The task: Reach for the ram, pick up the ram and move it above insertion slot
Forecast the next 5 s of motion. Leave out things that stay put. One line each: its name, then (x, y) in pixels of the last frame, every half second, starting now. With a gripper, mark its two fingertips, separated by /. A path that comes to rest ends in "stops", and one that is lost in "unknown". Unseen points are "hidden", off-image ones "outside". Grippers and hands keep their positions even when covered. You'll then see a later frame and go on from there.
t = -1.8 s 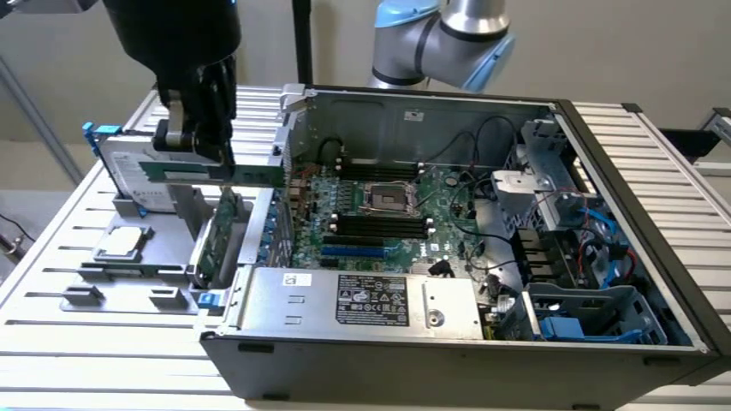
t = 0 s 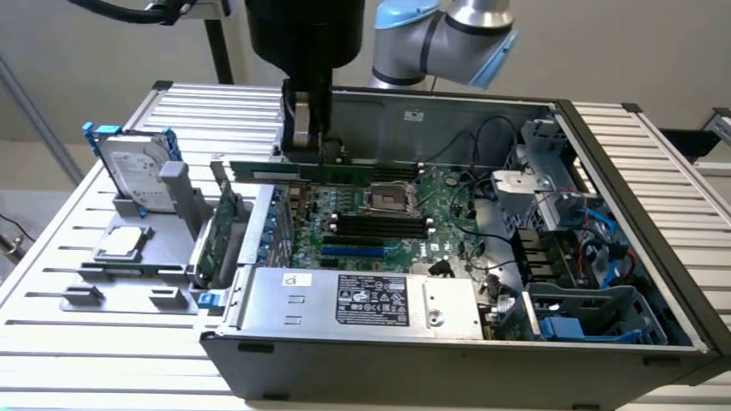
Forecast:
green RAM stick: (302, 174) (323, 169) (341, 162) (355, 155) (364, 147) (372, 139) (376, 133) (377, 129) (379, 128) stops
gripper: (320, 162)/(321, 165) (339, 157)/(340, 159) (353, 149)/(353, 151) (364, 141)/(365, 143) (372, 131)/(372, 133) (376, 123)/(377, 125) (376, 115)/(377, 117) stops

